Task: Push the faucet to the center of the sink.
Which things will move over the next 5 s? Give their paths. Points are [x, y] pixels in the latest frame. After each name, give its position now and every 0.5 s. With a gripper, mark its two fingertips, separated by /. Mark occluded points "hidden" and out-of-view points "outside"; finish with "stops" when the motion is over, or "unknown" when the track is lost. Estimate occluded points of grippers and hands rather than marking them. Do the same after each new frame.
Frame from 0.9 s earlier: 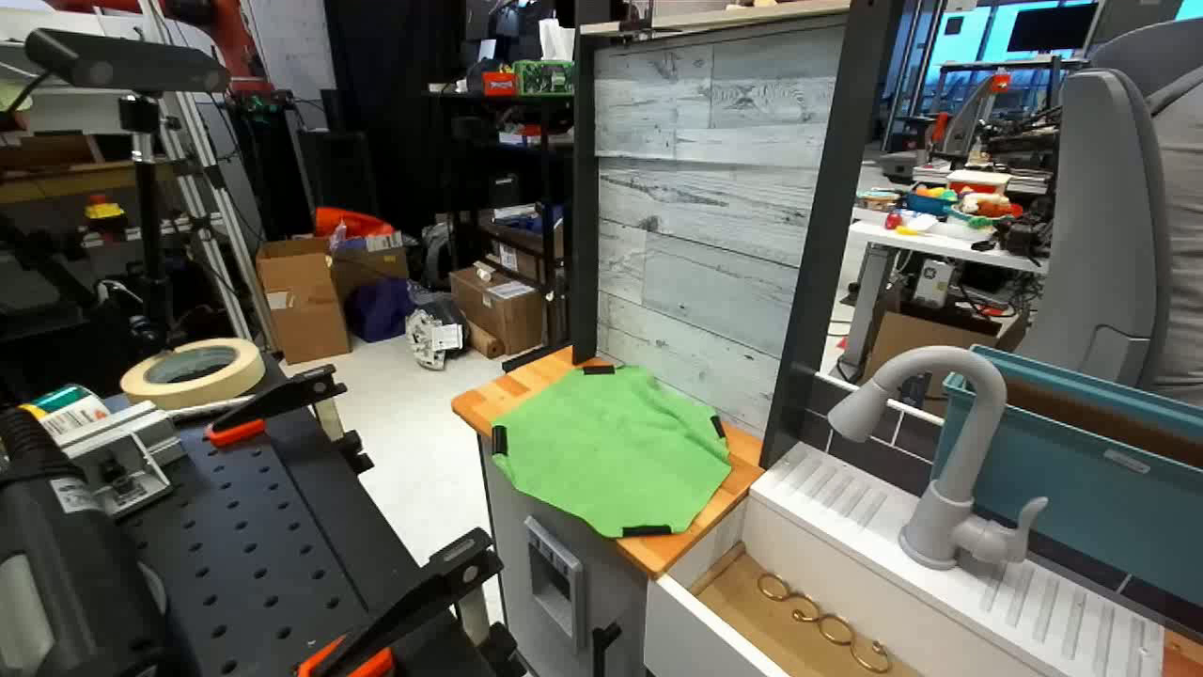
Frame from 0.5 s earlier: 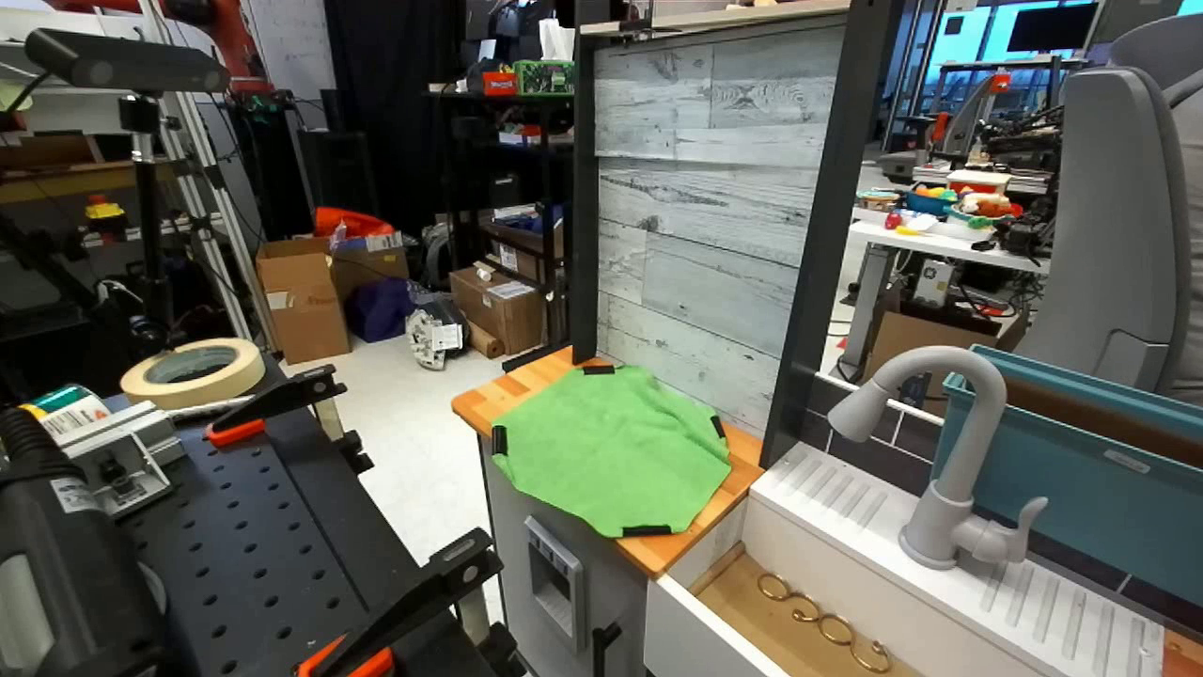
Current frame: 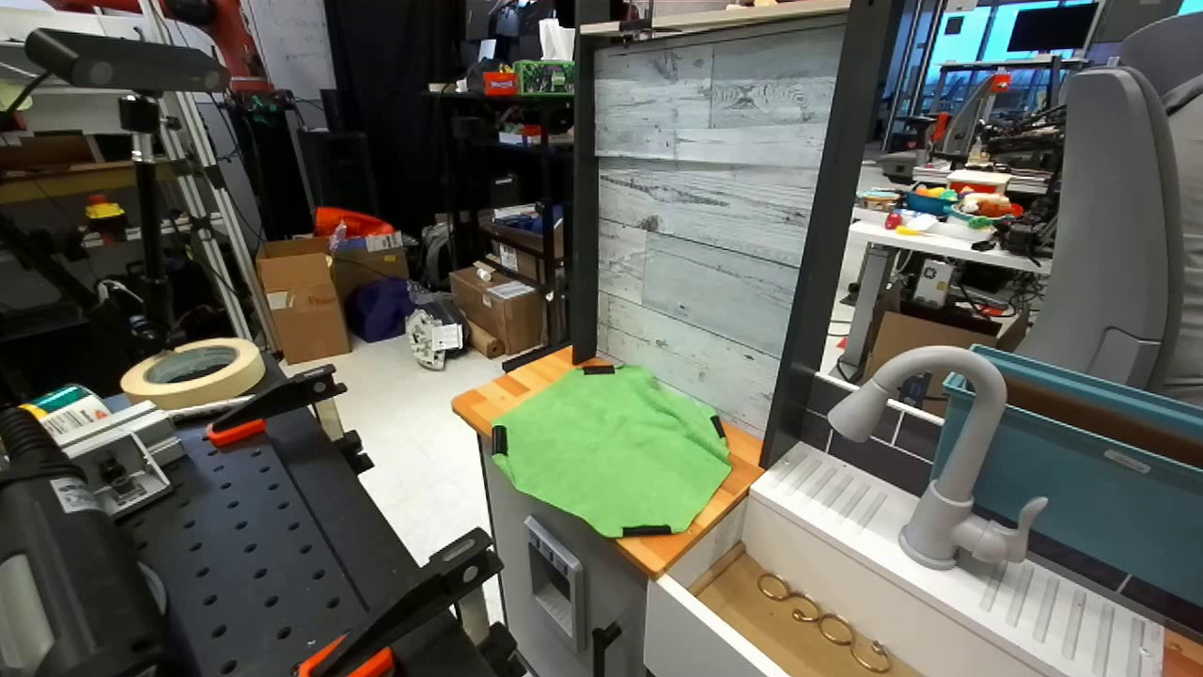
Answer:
black robot gripper: outside outside [588, 49]/[645, 56] [679, 102]/[745, 121] [771, 185]/[839, 221] [810, 264]/[868, 314] [850, 343]/[896, 407] [867, 365]/[905, 416] [882, 378]/[910, 412] [890, 390]/[908, 407] [906, 406]/[934, 427]

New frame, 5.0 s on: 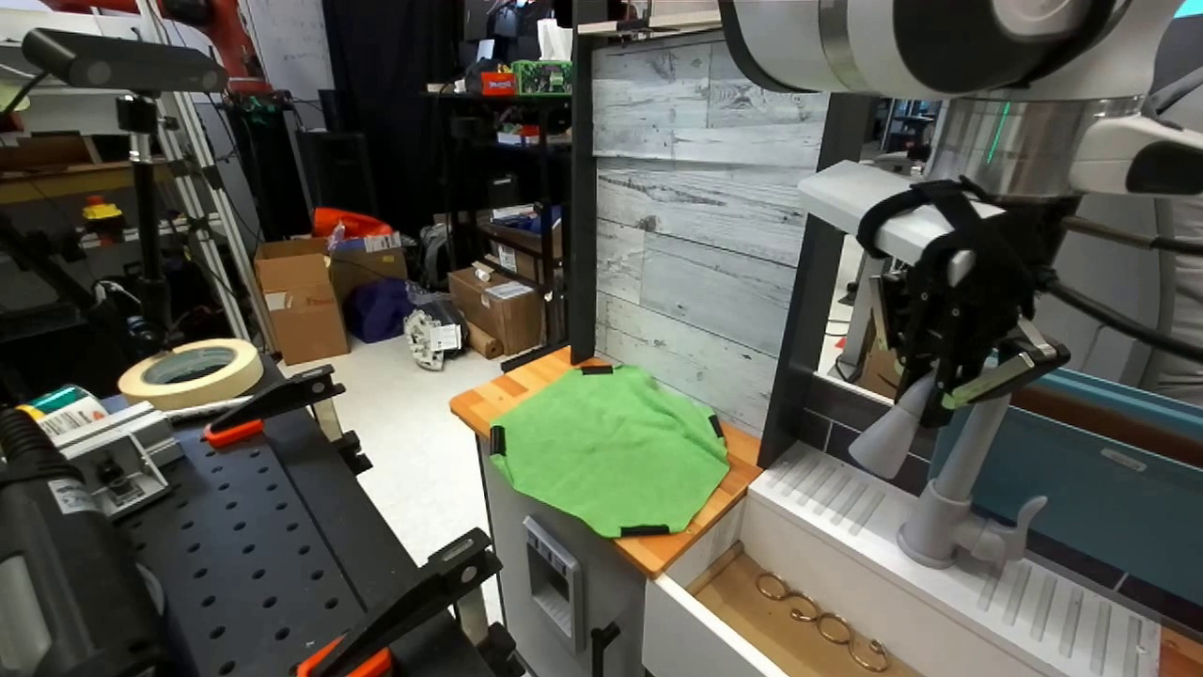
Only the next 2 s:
black robot gripper: [906, 406]/[934, 427] [920, 419]/[955, 439] [933, 429]/[985, 451] [929, 402]/[1059, 444] [906, 344]/[1079, 389]

